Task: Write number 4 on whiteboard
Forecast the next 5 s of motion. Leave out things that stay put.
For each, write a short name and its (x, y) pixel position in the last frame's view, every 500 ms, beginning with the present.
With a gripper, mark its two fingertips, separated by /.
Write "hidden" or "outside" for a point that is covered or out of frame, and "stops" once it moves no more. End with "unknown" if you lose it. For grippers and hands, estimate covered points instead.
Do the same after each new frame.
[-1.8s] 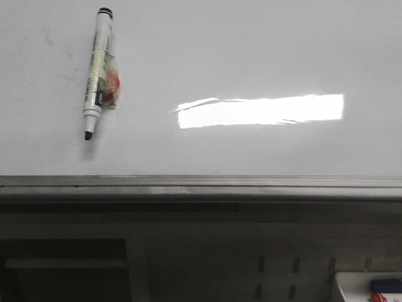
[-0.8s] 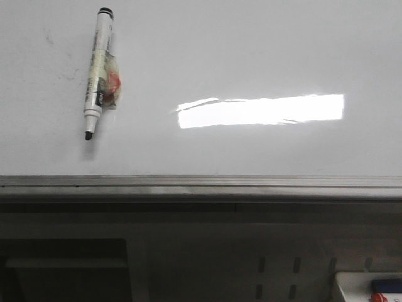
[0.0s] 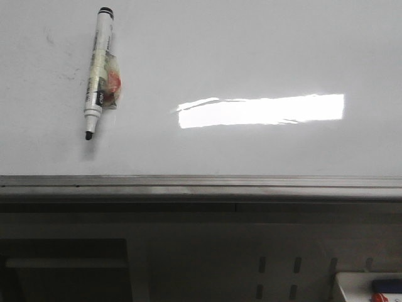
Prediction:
white marker with taped red magnet: (98, 73) (98, 73) (98, 73) (98, 73) (123, 97) (155, 126) (176, 94) (183, 72) (178, 83) (182, 83) (186, 82)
left gripper: outside outside outside (112, 103)/(73, 111) (105, 147)/(84, 134) (96, 202)/(98, 161) (123, 168)/(126, 124) (139, 141)/(141, 98) (122, 137)/(128, 92) (102, 103)/(111, 54) (82, 69)/(94, 17)
right gripper: outside outside outside outside outside outside outside (175, 67)/(195, 64) (158, 81)/(180, 77) (170, 73)/(190, 73) (182, 66)/(200, 68)

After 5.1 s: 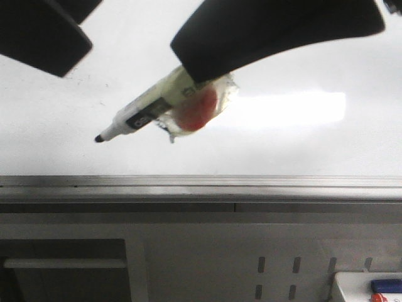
white marker with taped red magnet: (187, 82) (215, 64) (243, 46) (257, 45) (217, 111) (272, 93) (299, 58) (284, 0) (271, 32) (267, 64) (264, 96)
right gripper: (185, 64)/(202, 67) (214, 48)/(229, 52) (243, 33)/(256, 36) (258, 34)/(269, 37) (215, 101)/(231, 103) (275, 79)/(288, 83) (310, 67)/(322, 72) outside (277, 16)/(289, 19) (273, 47)/(286, 51) (269, 79)/(282, 83)

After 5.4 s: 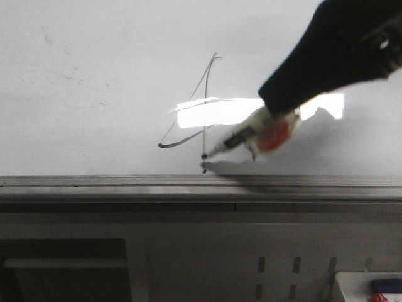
white marker with taped red magnet: (261, 122) (173, 61) (85, 0) (83, 0) (126, 26) (140, 53) (117, 68) (109, 73) (107, 73) (107, 73) (110, 73)
left gripper: outside outside outside (62, 20)/(87, 12) (116, 57)/(119, 46) (143, 75)/(135, 79) (130, 62)/(126, 96) (146, 84)/(103, 100) (52, 22)/(24, 35) outside outside

